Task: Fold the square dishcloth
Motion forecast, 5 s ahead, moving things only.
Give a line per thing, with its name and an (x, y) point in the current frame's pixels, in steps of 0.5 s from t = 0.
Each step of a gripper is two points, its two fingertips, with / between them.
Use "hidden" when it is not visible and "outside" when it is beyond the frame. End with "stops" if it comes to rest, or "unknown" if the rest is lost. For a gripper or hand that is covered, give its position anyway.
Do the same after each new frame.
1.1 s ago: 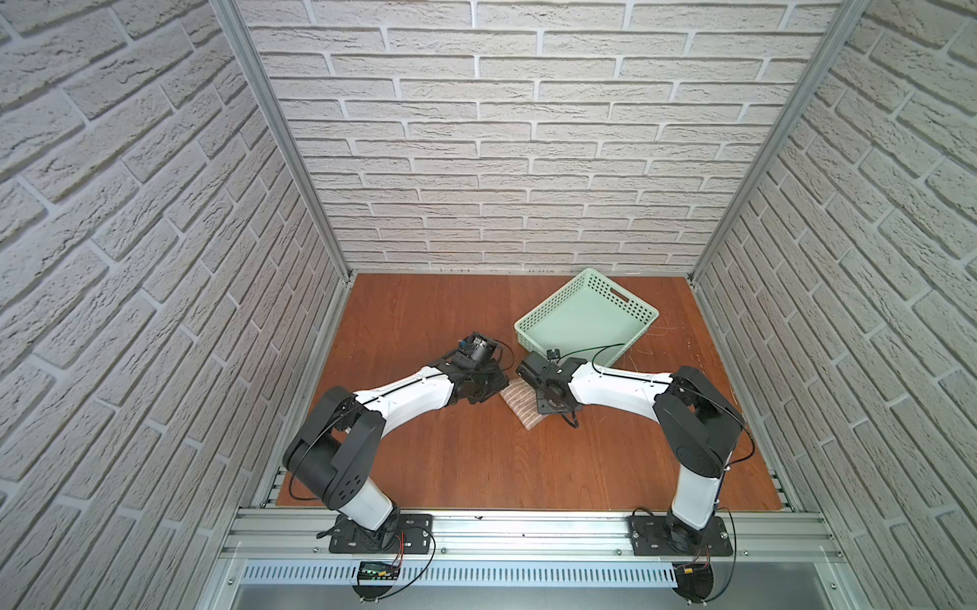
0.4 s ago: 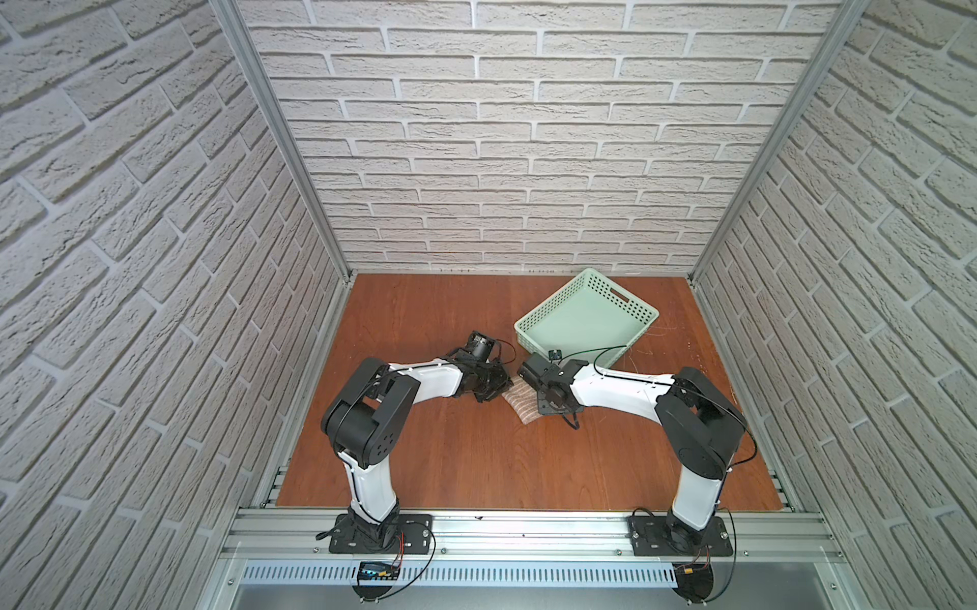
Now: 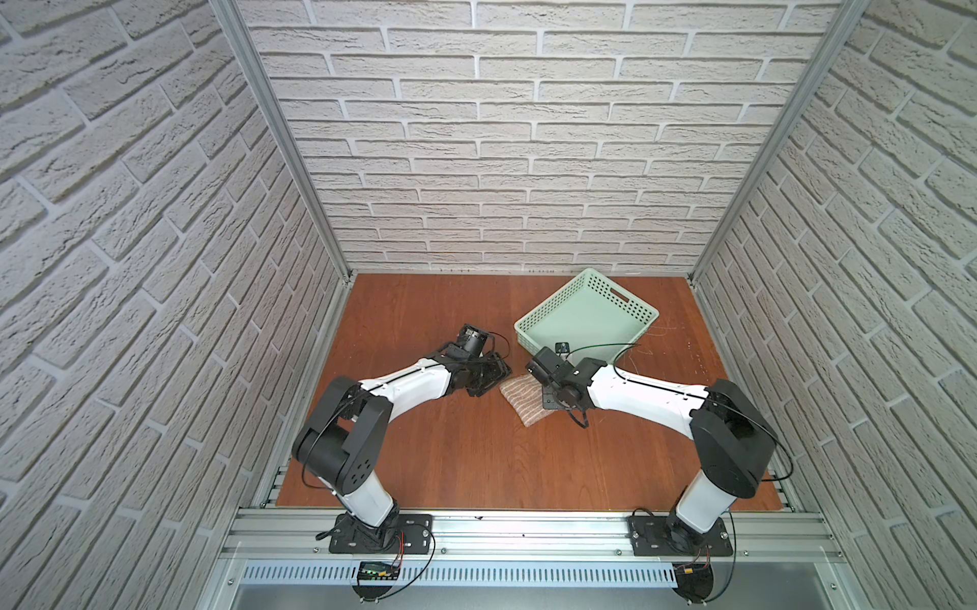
left gripper: (508, 369)/(501, 381) (522, 378)/(514, 391) (518, 380)/(511, 392) (512, 381)/(505, 393) (506, 381)/(499, 393) (505, 390)/(497, 403) (502, 394)/(492, 408) (493, 386)/(484, 399) (477, 372)/(471, 383) (442, 369)/(439, 380) (427, 353)/(429, 365)
right gripper: (540, 389)/(547, 404) (540, 389)/(547, 404) (534, 391)/(540, 406) (527, 393)/(532, 409) (520, 395)/(525, 411) (517, 388)/(520, 405) (517, 386)/(520, 403) (528, 382)/(530, 398) (553, 374)/(554, 389) (620, 374)/(624, 388) (643, 380)/(645, 396)

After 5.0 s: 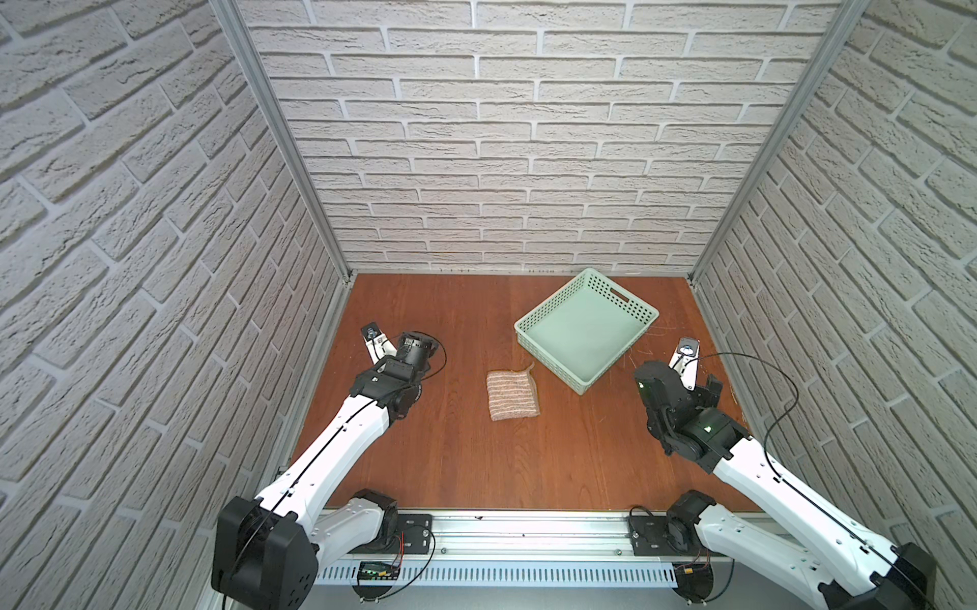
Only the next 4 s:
left gripper: (427, 354)/(429, 366) (420, 339)/(423, 353) (414, 329)/(418, 344) (414, 334)/(418, 350) (417, 343)/(421, 360) (422, 352)/(424, 371) stops
right gripper: (643, 381)/(644, 396) (652, 367)/(649, 384) (656, 356)/(650, 374) (640, 357)/(634, 375) (633, 356)/(628, 376) (627, 356)/(625, 376) stops

